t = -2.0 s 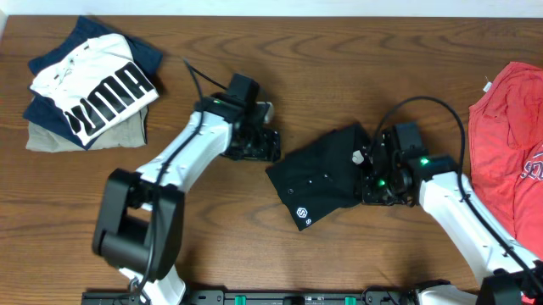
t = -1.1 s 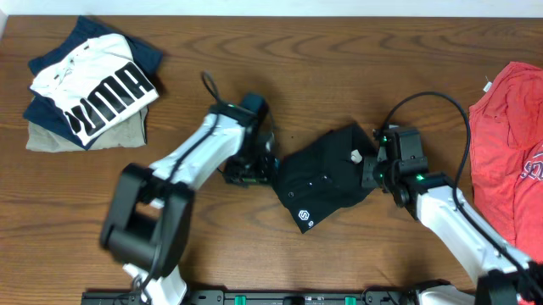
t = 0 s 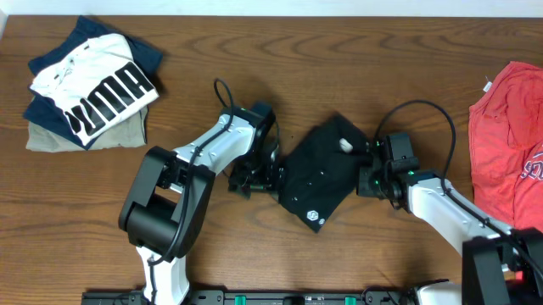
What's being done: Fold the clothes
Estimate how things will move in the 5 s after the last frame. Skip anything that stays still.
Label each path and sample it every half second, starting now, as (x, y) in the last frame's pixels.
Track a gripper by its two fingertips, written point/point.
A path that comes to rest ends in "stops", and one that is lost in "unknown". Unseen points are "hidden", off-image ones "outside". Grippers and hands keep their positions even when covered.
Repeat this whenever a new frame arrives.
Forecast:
black folded polo shirt: (324, 171) (319, 167) (316, 165) (316, 165) (319, 165) (263, 127) (193, 80) (124, 57) (97, 72) (94, 80) (92, 84)
left gripper: (280, 191)/(283, 171) (272, 164)/(271, 141) (279, 150)/(276, 130) (299, 149)/(295, 138) (301, 154)/(299, 145) (249, 123)/(247, 114) (185, 83)/(183, 75) (115, 67)/(113, 58) (78, 68)/(76, 60) (59, 57)/(55, 36) (61, 67)/(58, 43)
right gripper: (359, 191)/(361, 169) (362, 195)/(364, 172) (363, 207)/(365, 183) (363, 217)/(365, 192) stops

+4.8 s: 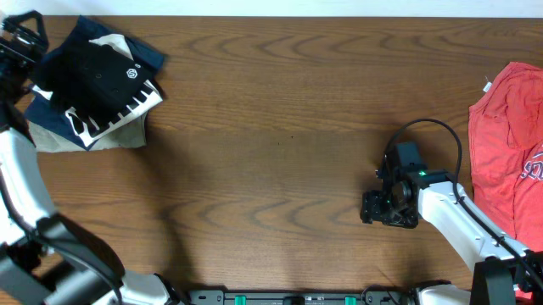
left gripper: (44, 49)/(37, 15) (87, 95)/(88, 85) (70, 69)/(72, 53) (180, 102)/(182, 85) (206, 151)/(206, 128) (212, 203)/(210, 175) (209, 220)/(207, 186) stops
right gripper: (363, 220)/(366, 194) (363, 222)/(367, 196) (357, 220)/(359, 195) (361, 179)/(365, 158) (377, 189)/(380, 165) (396, 212)/(397, 183) (396, 227)/(397, 195) (395, 232)/(397, 200) (397, 214)/(416, 191) (398, 178)/(450, 175) (390, 176)/(442, 169)

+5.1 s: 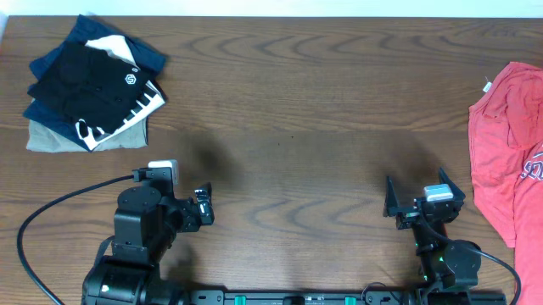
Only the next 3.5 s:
left gripper: (209, 220)/(207, 186) (209, 220)/(207, 186) (196, 209)/(206, 182) (175, 190)/(203, 176) (154, 171)/(201, 170) stops

